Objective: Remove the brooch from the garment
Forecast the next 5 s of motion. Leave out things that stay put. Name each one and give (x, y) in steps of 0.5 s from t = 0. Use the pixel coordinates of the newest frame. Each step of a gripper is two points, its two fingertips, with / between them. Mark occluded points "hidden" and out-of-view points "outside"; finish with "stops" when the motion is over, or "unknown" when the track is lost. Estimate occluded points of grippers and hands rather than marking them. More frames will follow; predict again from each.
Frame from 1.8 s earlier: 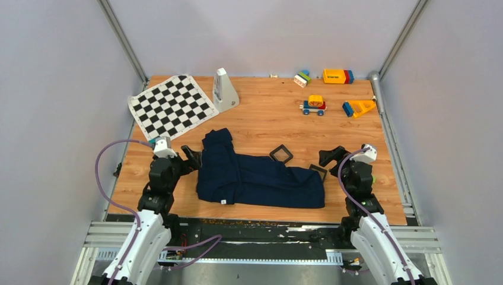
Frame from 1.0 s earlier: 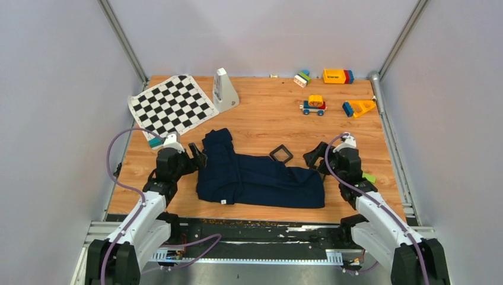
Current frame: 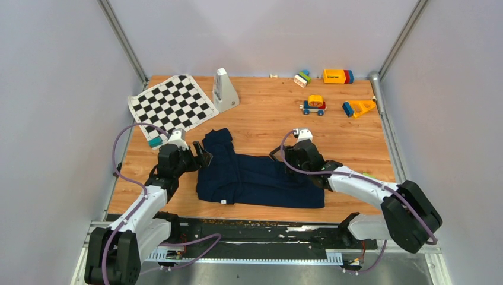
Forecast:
navy blue garment: (253, 178) (253, 178) (252, 174) (254, 174) (255, 173) (255, 174) (255, 174) (258, 173) (262, 164) (257, 145) (249, 142)
robot's left gripper: (195, 158)/(211, 155) (195, 156)/(210, 153) (206, 155)/(221, 155) (209, 156)/(221, 157) (222, 159)/(233, 162) (224, 160)/(235, 162) (230, 159)/(239, 162) (231, 160)/(231, 160) (213, 144)/(213, 144) (178, 115)/(178, 115) (159, 133)/(159, 133)
robot's right gripper: (284, 164)/(295, 163) (289, 172)/(290, 172) (281, 149)/(282, 149) (279, 133)/(279, 133) (277, 138)/(278, 137) (277, 143)/(277, 143) (277, 144)/(277, 144) (286, 140)/(287, 140) (315, 131)/(316, 131) (330, 99)/(331, 99) (327, 115)/(328, 116)

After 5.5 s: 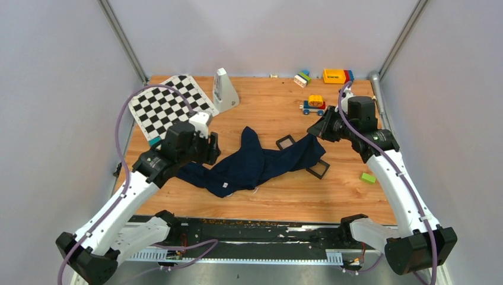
navy blue garment: (248, 163) (248, 163) (248, 163) (240, 155) (239, 143) (239, 168) (242, 176) (246, 175) stops
small gold brooch: hidden hidden hidden (241, 155) (220, 151) (208, 161) (216, 159) (229, 151) (229, 150) (229, 150) hidden
round orange badge: hidden hidden hidden (226, 156) (205, 149) (194, 158) (202, 157) (215, 151) stops
robot's left gripper: (206, 148)/(220, 152) (246, 167)/(257, 176) (257, 178)/(257, 178) (226, 131)/(226, 131) (156, 105)/(156, 105) (137, 113)/(137, 113) (192, 120)/(192, 120) (188, 115)/(203, 109) (206, 141)/(220, 140) (198, 151)/(212, 150) (196, 151)/(209, 149)
robot's right gripper: (309, 130)/(310, 130) (309, 132)/(309, 132) (309, 133)/(310, 133) (314, 132)/(315, 132) (339, 105)/(340, 105) (338, 120)/(339, 120) (313, 136)/(326, 144) (273, 144)/(289, 143) (248, 161)/(262, 155) (235, 149)/(247, 141) (236, 146)/(242, 142)

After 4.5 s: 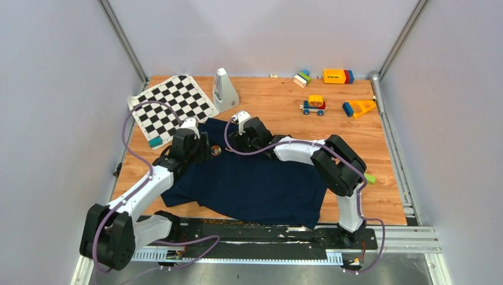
robot's left gripper: (197, 151)/(211, 150) (197, 151)/(209, 149) (200, 151)/(212, 150) (208, 152)/(219, 151) (222, 153)/(232, 153) (217, 157)/(225, 154) (224, 160)/(228, 157) (225, 158)/(225, 158) (225, 159)/(225, 159) (230, 158)/(230, 158) (231, 159)/(231, 159)
robot's right gripper: (235, 149)/(246, 141) (236, 146)/(242, 142) (235, 151)/(242, 145) (241, 151)/(241, 151) (235, 150)/(236, 150) (233, 153)/(234, 152) (233, 154)/(233, 154) (232, 154)/(233, 154) (232, 151)/(237, 147) (234, 156)/(238, 154) (234, 152)/(236, 152)

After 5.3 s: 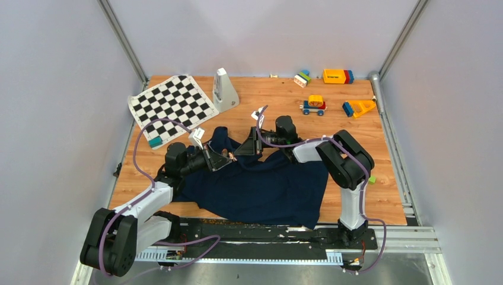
robot's left gripper: (231, 160)/(231, 160) (231, 160)/(231, 160) (229, 162)/(229, 162) (227, 158)/(227, 158) (221, 163)/(230, 163) (222, 165)/(227, 163) (225, 163)/(229, 160) (227, 159)/(227, 159) (233, 156)/(233, 156) stops
robot's right gripper: (234, 152)/(236, 152) (233, 153)/(234, 153) (230, 155)/(231, 155) (228, 159)/(229, 159) (232, 155)/(233, 155) (231, 155)/(232, 155) (230, 156)/(230, 156) (229, 157)/(231, 155) (244, 145)/(246, 143) (240, 156)/(240, 153) (237, 157)/(237, 155)

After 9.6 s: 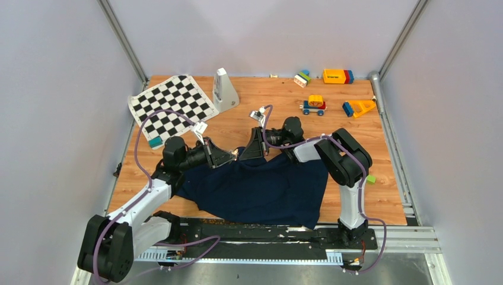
small gold brooch: (235, 154) (236, 154) (236, 155) (233, 155) (229, 156) (229, 157) (229, 157) (225, 157) (217, 162) (218, 154) (226, 151)
robot's left gripper: (235, 156)/(235, 156) (236, 158)/(236, 158) (237, 158)/(237, 158) (232, 157)/(232, 157) (228, 158)/(228, 158) (229, 159)/(229, 159) (230, 159)/(230, 159) (226, 160)/(226, 160) (215, 164)/(215, 164) (214, 153)/(214, 153) (226, 149)/(226, 149)
robot's right gripper: (239, 156)/(239, 156) (240, 154)/(239, 154) (239, 155)/(239, 155) (238, 156)/(238, 154) (237, 154)/(237, 153) (233, 155)/(233, 155) (232, 155)/(232, 155) (232, 157)/(232, 157) (241, 149)/(241, 149) (244, 144)/(249, 140) (239, 157)/(241, 146)

